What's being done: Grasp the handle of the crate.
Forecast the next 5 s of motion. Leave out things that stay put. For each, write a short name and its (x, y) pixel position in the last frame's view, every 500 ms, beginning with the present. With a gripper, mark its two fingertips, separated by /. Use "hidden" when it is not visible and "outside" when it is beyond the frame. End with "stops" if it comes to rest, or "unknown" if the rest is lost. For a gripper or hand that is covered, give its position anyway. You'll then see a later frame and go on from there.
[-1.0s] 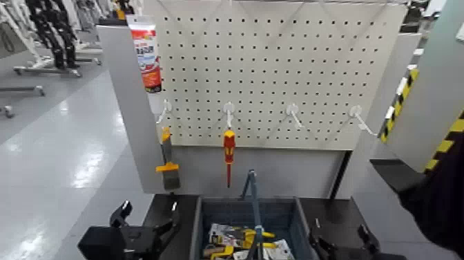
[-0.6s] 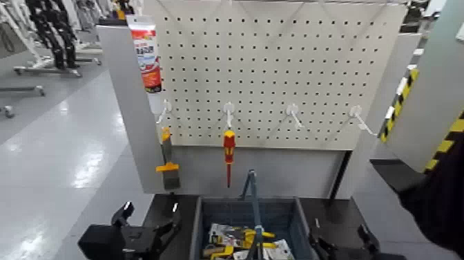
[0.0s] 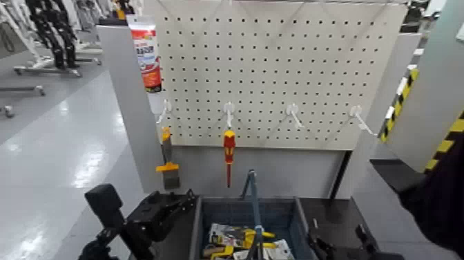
blue-grey crate with handle: (252, 232) (252, 232) (252, 232) (252, 232) (252, 232) (252, 232) (252, 232) (256, 235) (259, 239) (262, 243) (261, 244)
robot's left gripper: (161, 196)/(192, 193) (201, 196)/(219, 185) (233, 198)/(240, 179) (250, 203)/(255, 179) (258, 202)/(260, 182) (265, 197)/(265, 189) (266, 197)/(266, 196) (271, 201)/(271, 200) (276, 207)/(276, 206) (281, 215)/(281, 213) (280, 216)/(280, 215)
robot's right gripper: (313, 226)/(359, 230) (312, 226)/(357, 229) (310, 226)/(355, 229) (309, 225)/(353, 228) (307, 224)/(351, 227) (306, 222)/(350, 225) (306, 222)/(351, 225) (307, 223)/(352, 227) stops

